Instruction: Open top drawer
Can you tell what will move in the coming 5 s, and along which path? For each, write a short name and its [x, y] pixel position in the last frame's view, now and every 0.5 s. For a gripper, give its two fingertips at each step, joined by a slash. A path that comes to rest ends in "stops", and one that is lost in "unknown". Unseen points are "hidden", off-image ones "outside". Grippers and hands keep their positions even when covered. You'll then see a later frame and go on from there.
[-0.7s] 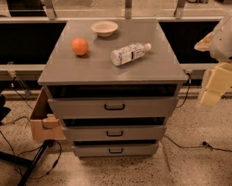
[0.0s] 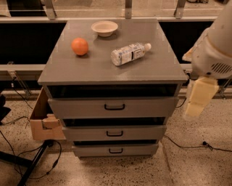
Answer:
grey top drawer with black handle: [113, 103] [113, 103] [113, 103] [113, 103] [113, 103] [113, 103] [114, 105] [114, 108] [113, 109] stops
robot gripper with yellow fingers: [189, 118]/[183, 58] [164, 138]/[163, 88] [147, 147]/[149, 104] [138, 146]/[140, 108] [136, 136]/[138, 102] [136, 130]/[138, 102] [137, 125]/[138, 111] [139, 119]/[139, 116] [140, 118]/[140, 115] [139, 121]/[139, 114] [137, 136]/[139, 104]

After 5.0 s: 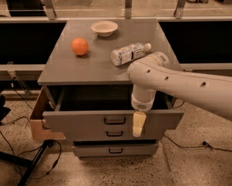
grey top drawer with black handle: [113, 110] [113, 110] [114, 114] [114, 119] [114, 120] [114, 120] [114, 120] [114, 121] [114, 125] [114, 134] [114, 137]
robot gripper with yellow fingers: [137, 136]/[139, 104] [137, 139]/[140, 109] [140, 140]/[142, 122] [143, 140]/[143, 134] [143, 143]/[143, 132] [140, 147]/[143, 127] [140, 154]/[143, 120] [141, 160]/[144, 127] [141, 173]/[144, 154] [145, 177]/[145, 172] [141, 185]/[144, 169]

